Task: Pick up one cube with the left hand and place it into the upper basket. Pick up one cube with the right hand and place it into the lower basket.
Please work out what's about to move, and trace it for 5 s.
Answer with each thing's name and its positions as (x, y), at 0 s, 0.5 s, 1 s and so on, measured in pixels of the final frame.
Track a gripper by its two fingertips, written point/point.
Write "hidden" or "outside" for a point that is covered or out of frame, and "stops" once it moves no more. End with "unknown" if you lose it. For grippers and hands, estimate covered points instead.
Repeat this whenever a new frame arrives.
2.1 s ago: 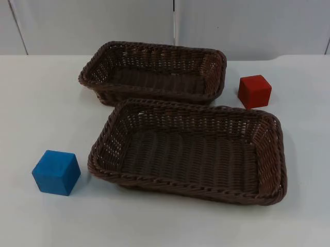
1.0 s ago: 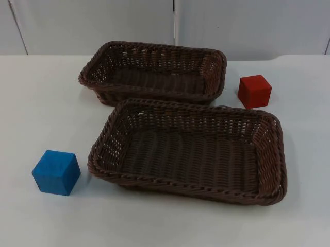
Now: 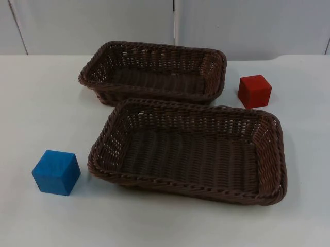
blue cube: (56, 173) (56, 173) (56, 173) (56, 173) (56, 173) (56, 173) (51, 173) (43, 162) (36, 132) (30, 113) (31, 91)
robot's left gripper: outside outside/(37, 121) (4, 144)/(57, 150) (16, 162)/(66, 167) (22, 180)/(70, 186) (23, 174)/(69, 182) (24, 175)/(68, 182) (33, 178)/(59, 181) (27, 134)/(54, 136) (19, 111)/(48, 113) (20, 111)/(49, 113)

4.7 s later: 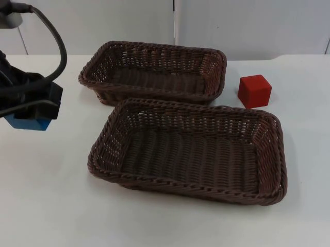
blue cube: (28, 109) (34, 80) (49, 53) (80, 39) (117, 42) (149, 58) (154, 76) (154, 81) stops
robot's left gripper: (19, 111)/(48, 113) (21, 109)/(50, 110) (37, 49)/(65, 48) (73, 39)/(97, 39) (112, 43)/(133, 44) (148, 55)/(167, 56) (148, 77)/(166, 79) (143, 79)/(173, 82) (143, 42)/(178, 43) (139, 8)/(177, 7) outside

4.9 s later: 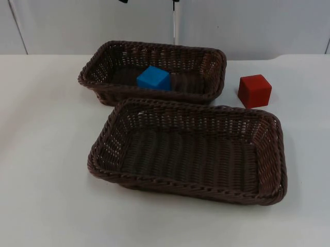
robot's left gripper: outside (115, 2)/(158, 3) outside outside outside outside/(44, 9) outside outside outside stops

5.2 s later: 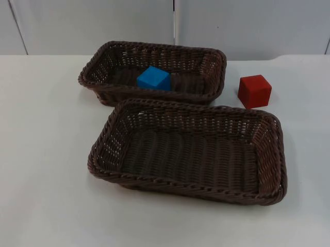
red cube: (255, 92) (255, 92) (255, 92) (255, 92) (255, 92) (255, 92) (255, 92) (256, 92) (271, 68) (286, 42) (291, 24)
robot's right gripper: outside outside outside (283, 72)/(319, 62) (253, 83)/(285, 75) (244, 86)/(275, 78) (240, 88)/(270, 79) (246, 90)/(262, 86) (259, 77)/(275, 70) (275, 40)/(293, 34) (283, 14)/(303, 9)

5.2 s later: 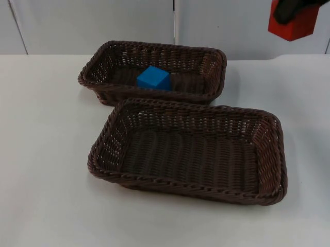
red cube: (293, 17) (263, 51) (210, 101) (202, 95) (197, 122) (196, 147) (196, 153) stops
robot's right gripper: (279, 18)/(299, 12) (250, 51)/(269, 42) (200, 102)/(217, 87) (192, 99)/(210, 83) (185, 127)/(202, 113) (185, 156)/(201, 141) (182, 159)/(203, 141) (180, 114)/(210, 92) (195, 55)/(229, 33) (234, 56)/(269, 31) (316, 50)/outside

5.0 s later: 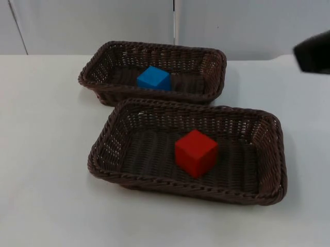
robot's right gripper: (316, 50)/outside outside outside outside outside outside outside outside stops

